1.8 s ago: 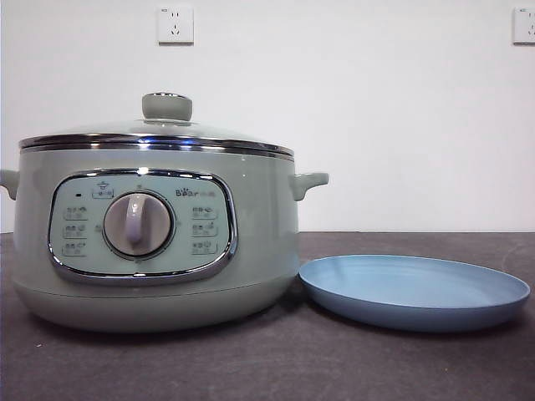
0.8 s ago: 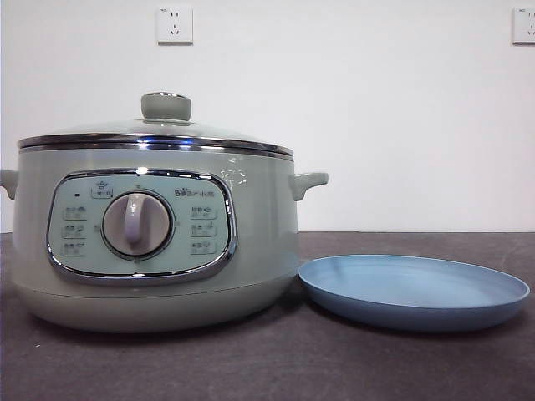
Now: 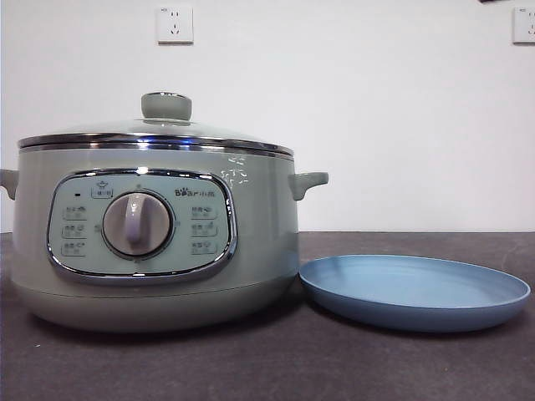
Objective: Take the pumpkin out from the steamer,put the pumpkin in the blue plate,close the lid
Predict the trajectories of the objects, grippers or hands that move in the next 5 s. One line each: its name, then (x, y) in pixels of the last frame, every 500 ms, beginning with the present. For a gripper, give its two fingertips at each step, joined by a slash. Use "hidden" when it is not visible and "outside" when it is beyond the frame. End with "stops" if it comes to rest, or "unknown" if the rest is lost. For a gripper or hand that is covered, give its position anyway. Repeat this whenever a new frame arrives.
left gripper: outside (58, 6)/(90, 0) (67, 33)/(112, 0) (113, 49)/(167, 6) (144, 105)/(201, 80) (149, 115)/(202, 101) (152, 119)/(195, 113) (149, 115)/(191, 113) outside outside outside
right gripper: (464, 0)/(481, 1) (450, 0)/(477, 21) (460, 0)/(492, 38) (461, 0)/(494, 44) (461, 0)/(494, 44) (461, 0)/(495, 45) (461, 0)/(495, 45) (461, 0)/(495, 46) (413, 0)/(451, 40) (352, 0)/(396, 33) (210, 7)/(277, 57)

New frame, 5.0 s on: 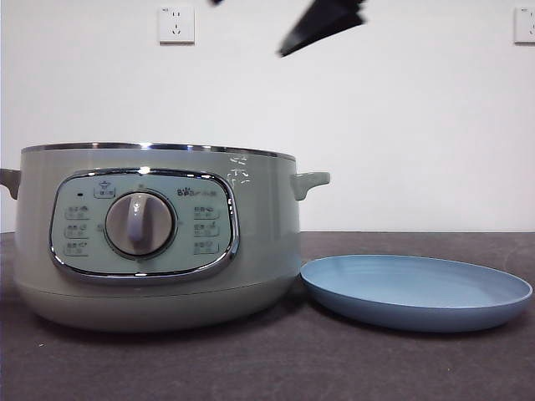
glass steamer lid with knob: hidden hidden hidden hidden hidden hidden (86, 1) (100, 10) (129, 55) (152, 118) (157, 133)
small orange pumpkin: hidden hidden hidden (326, 4) hidden hidden (421, 254) (429, 268) stops
left gripper: outside outside outside outside outside outside outside outside outside (146, 101)/(190, 98) (153, 119)/(195, 117)
right gripper: (214, 2)/(281, 53) (122, 142)/(194, 151) (131, 200)/(189, 195) (234, 72)/(292, 70) outside outside (379, 252)/(445, 237) (383, 248)/(452, 241) (380, 165)/(457, 176) (396, 53)/(474, 80) (397, 54)/(476, 80)

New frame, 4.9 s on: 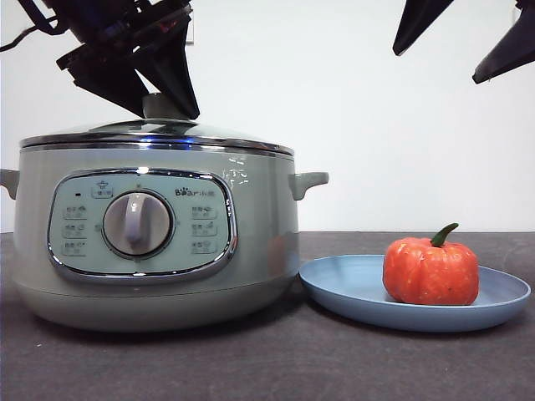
left gripper: (153, 119)/(195, 117) (152, 119)/(194, 117) (145, 117)/(205, 105) (107, 29)/(130, 19) (60, 31)/(66, 27) (11, 81)/(14, 75) (8, 65)/(12, 59) (7, 73)/(10, 68) (4, 76)/(7, 70) outside outside
right gripper: (397, 53)/(476, 80) (398, 55)/(476, 81) (399, 55)/(476, 81) (416, 62)/(462, 77) (432, 65)/(447, 72) (445, 71)/(449, 77) (436, 75)/(440, 82) (458, 108)/(462, 114) (486, 124)/(490, 130) (495, 129)/(498, 135) (496, 129)/(499, 135)

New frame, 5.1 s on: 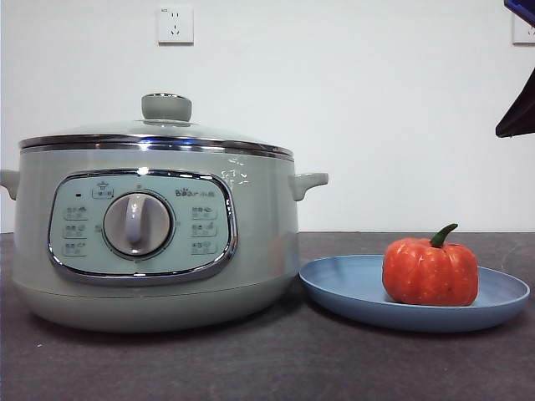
right gripper: (496, 129)/(499, 135) (496, 129)/(499, 135) (496, 129)/(499, 135) (496, 129)/(499, 135) (496, 129)/(499, 135) (496, 129)/(499, 135) (508, 123)/(511, 129) outside outside outside outside

